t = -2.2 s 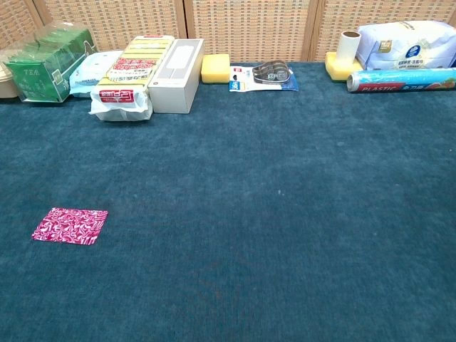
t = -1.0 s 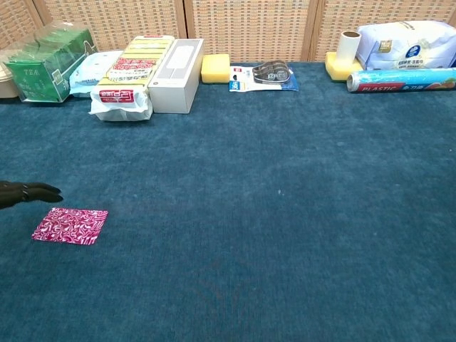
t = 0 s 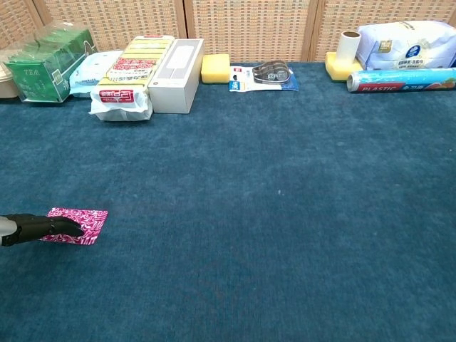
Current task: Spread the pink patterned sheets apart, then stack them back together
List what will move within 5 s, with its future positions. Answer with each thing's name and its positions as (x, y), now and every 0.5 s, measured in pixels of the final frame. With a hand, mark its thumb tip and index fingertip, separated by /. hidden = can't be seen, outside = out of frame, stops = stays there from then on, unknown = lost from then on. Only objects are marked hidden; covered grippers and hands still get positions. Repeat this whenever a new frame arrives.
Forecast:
pink patterned sheet: (71, 226) (66, 222) (60, 217) (60, 217) (60, 217) (60, 216) (60, 215) (51, 197) (38, 188) (34, 185) (34, 185)
black and silver robot hand: (0, 319)/(83, 234) (0, 308)/(80, 221) (0, 297)/(74, 211) (0, 296)/(74, 210) (1, 296)/(79, 211) (5, 285)/(78, 201) (0, 314)/(77, 227) (0, 291)/(71, 205) (0, 268)/(53, 185) (0, 281)/(51, 197) (0, 304)/(66, 218)

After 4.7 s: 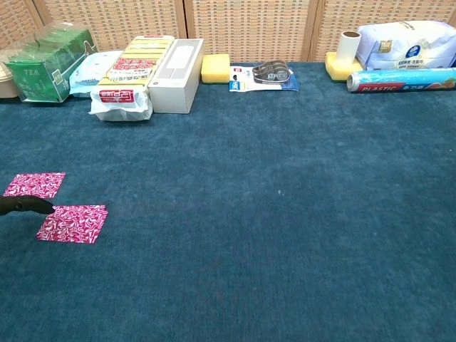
pink patterned sheet: (72, 223) (72, 223) (74, 219) (84, 211) (96, 202) (105, 198) (105, 198) (105, 198) (105, 198) (112, 183) (117, 180)
black and silver robot hand: (0, 296)/(54, 212) (0, 309)/(74, 222) (2, 314)/(90, 225) (21, 301)/(102, 216) (43, 283)/(116, 204) (58, 270)/(127, 195) (60, 267)/(128, 192) (48, 269)/(123, 190) (47, 288)/(125, 209) (68, 263)/(133, 192) (79, 245)/(142, 172)

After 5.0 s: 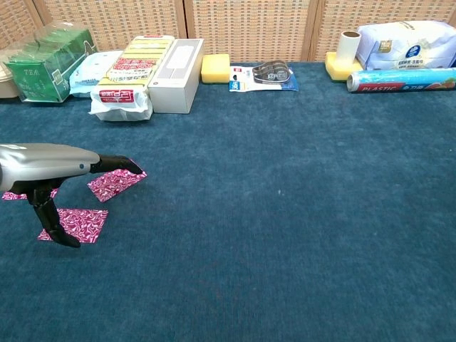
pink patterned sheet: (73, 225) (73, 225) (73, 225) (73, 225) (72, 228) (71, 230) (69, 229) (65, 213) (71, 190) (77, 176) (73, 170)
black and silver robot hand: (79, 245)/(142, 172) (59, 244)/(110, 179) (48, 247)/(90, 189) (48, 252)/(83, 201) (55, 252)/(84, 210) (58, 251)/(84, 212) (56, 248)/(81, 211) (52, 232)/(76, 195) (56, 207)/(81, 173) (61, 191)/(89, 159) (59, 184)/(83, 153)

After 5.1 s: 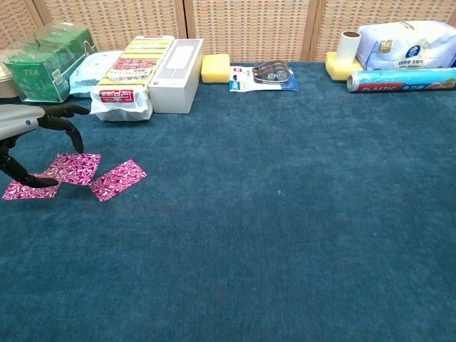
pink patterned sheet: (72, 169) (81, 170) (96, 169) (103, 171) (104, 171) (99, 172) (103, 175) (112, 171) (122, 172) (121, 176) (116, 180)
black and silver robot hand: (58, 183)/(81, 152) (71, 184)/(86, 156) (89, 183)/(98, 158) (98, 184)/(104, 159) (101, 184)/(104, 159) (99, 184)/(98, 161) (105, 187)/(101, 165) (114, 182)/(109, 161) (124, 184)/(115, 162) (124, 188)/(113, 163) (115, 191)/(108, 162)

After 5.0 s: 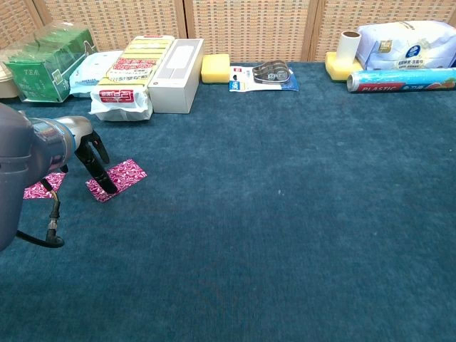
black and silver robot hand: (115, 191)/(108, 162) (109, 161)/(104, 125) (76, 146)/(86, 109) (35, 171)/(52, 133) (12, 194)/(32, 157) (24, 198)/(41, 165) (31, 199)/(43, 172) (30, 195)/(39, 173) (25, 189)/(33, 166) (20, 195)/(30, 169) (23, 197)/(35, 168)

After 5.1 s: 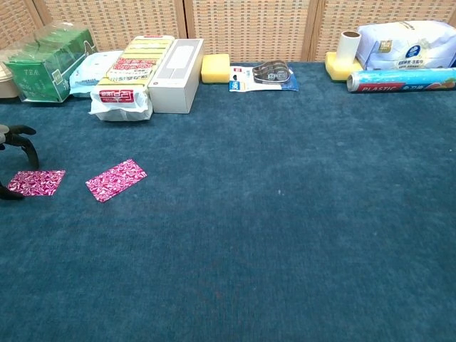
pink patterned sheet: (35, 183) (36, 183) (36, 183) (36, 183) (37, 179) (58, 167) (77, 172) (83, 174) (95, 170) (104, 173) (108, 175)
black and silver robot hand: (24, 197)/(36, 168) (28, 197)/(41, 171) (29, 197)/(41, 170) (29, 197)/(40, 171) (32, 191)/(43, 167) (55, 180)/(64, 156) (74, 185)/(80, 163) (82, 187)/(84, 166) (95, 181)/(94, 163) (106, 183)/(100, 165) (113, 184)/(103, 166)

